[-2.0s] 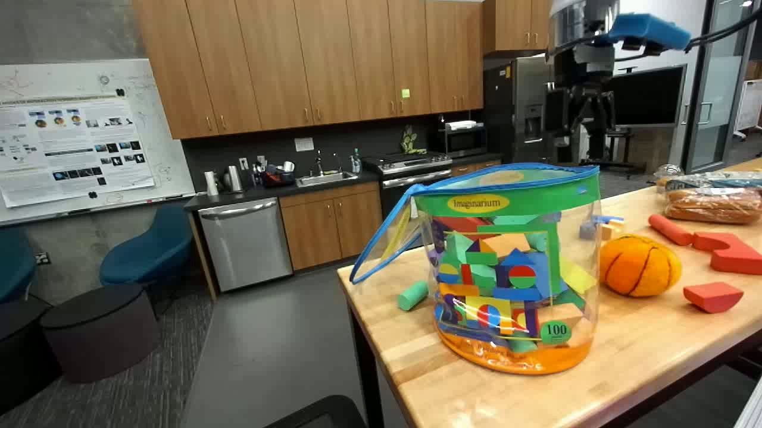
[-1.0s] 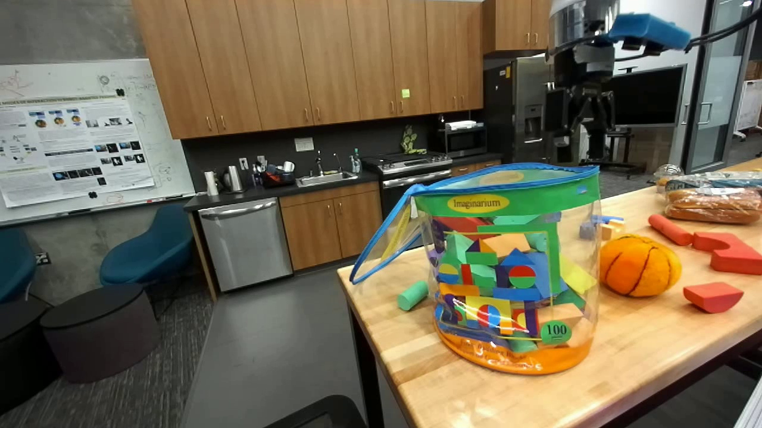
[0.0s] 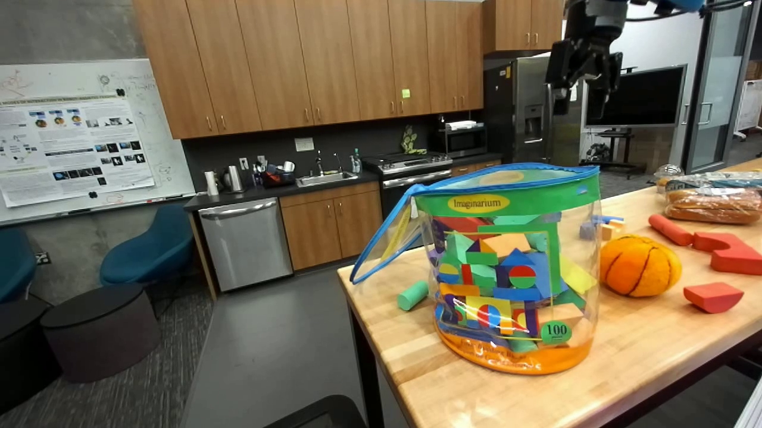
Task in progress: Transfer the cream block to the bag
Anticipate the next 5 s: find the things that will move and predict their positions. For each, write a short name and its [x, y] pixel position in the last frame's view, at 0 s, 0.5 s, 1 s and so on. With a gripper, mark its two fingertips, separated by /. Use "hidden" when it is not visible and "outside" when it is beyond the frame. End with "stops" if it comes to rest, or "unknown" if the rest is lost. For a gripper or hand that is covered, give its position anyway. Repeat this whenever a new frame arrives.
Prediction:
gripper: [592, 121]/[561, 118] [619, 102]/[584, 89] [638, 120]/[602, 107] [645, 157]/[607, 141] [648, 188]/[607, 178] [647, 194]/[604, 188] [644, 194]/[601, 188] [641, 202]/[599, 197] [640, 213]/[602, 209] [633, 219]/[598, 216] [628, 222]/[596, 219]

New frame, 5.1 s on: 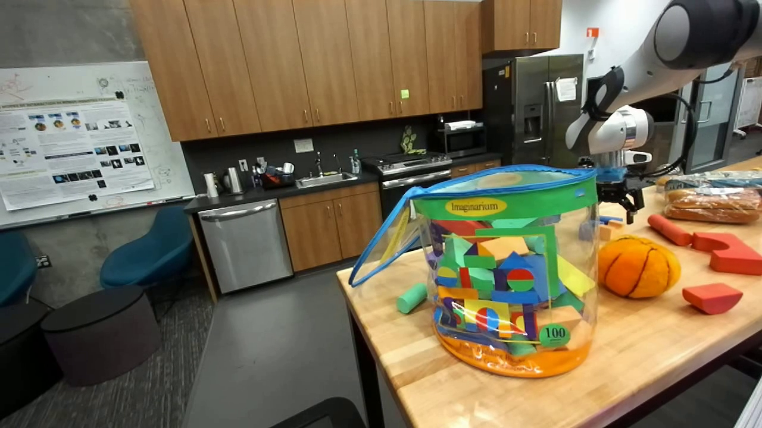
cream foam block: [611, 231] [611, 231] [611, 231] [611, 231] [612, 229] [622, 202] [606, 164] [588, 127] [567, 100] [537, 103] [518, 115]
gripper: [628, 224]/[597, 220] [629, 225]/[598, 220] [639, 235]/[608, 232] [631, 234]/[608, 231] [625, 233]/[612, 231] [636, 207]/[621, 206] [636, 161]/[620, 160] [606, 126]/[590, 126] [574, 96]/[557, 97] [540, 92]/[521, 96] [515, 106]/[496, 111]

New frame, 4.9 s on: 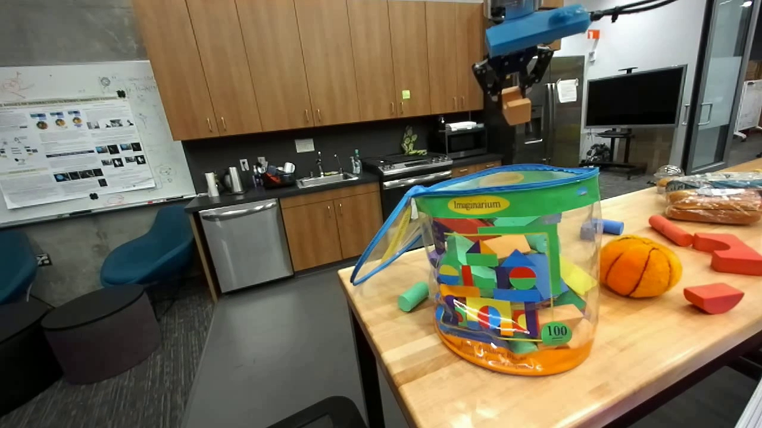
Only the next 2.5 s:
cream foam block: [516, 106] [524, 141] [533, 177] [532, 179] stops
gripper: [520, 104]/[501, 108] [513, 122]/[494, 126] [532, 176]/[515, 183] [537, 176]/[510, 187] stops

